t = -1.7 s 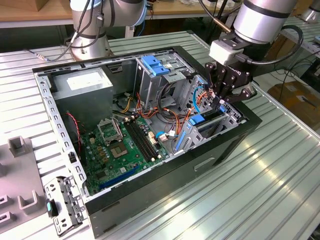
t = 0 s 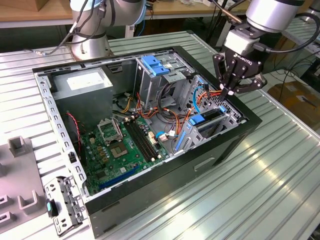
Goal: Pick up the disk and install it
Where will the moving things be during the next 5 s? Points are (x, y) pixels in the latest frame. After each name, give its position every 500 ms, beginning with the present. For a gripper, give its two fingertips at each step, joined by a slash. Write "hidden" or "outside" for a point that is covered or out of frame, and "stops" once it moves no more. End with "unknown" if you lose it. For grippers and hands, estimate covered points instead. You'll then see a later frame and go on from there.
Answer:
black SATA power connector with coloured wires: (222, 97) (223, 96) (224, 95) (226, 94) (227, 93) stops
gripper: (224, 97)/(224, 97) (224, 96)/(224, 96) (225, 94)/(226, 95) (227, 93)/(227, 93) (229, 91)/(229, 91) (229, 90)/(229, 90) (229, 90)/(229, 90) (229, 89)/(229, 89) (228, 88)/(228, 88) (224, 87)/(232, 89) (224, 87)/(232, 89)

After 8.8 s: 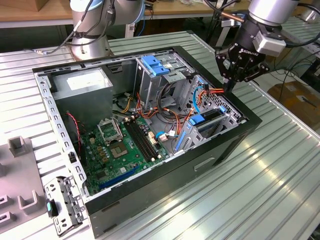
black SATA power connector with coloured wires: (226, 91) (226, 91) (226, 91) (225, 91) (224, 91) (223, 91) (222, 92) (222, 92) stops

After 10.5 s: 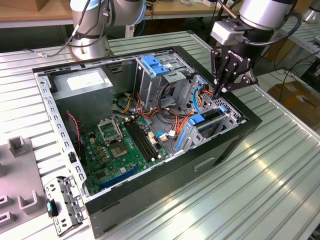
black SATA power connector with coloured wires: (214, 96) (214, 97) (213, 98) (213, 99) (213, 100) (213, 100) (212, 102) (212, 103) (212, 105) stops
gripper: (217, 93)/(219, 95) (217, 95)/(219, 96) (216, 96)/(218, 98) (215, 96)/(217, 98) (215, 96)/(217, 98) (215, 97)/(217, 98) (214, 98)/(215, 100) (214, 102)/(216, 104) (214, 104)/(216, 106) stops

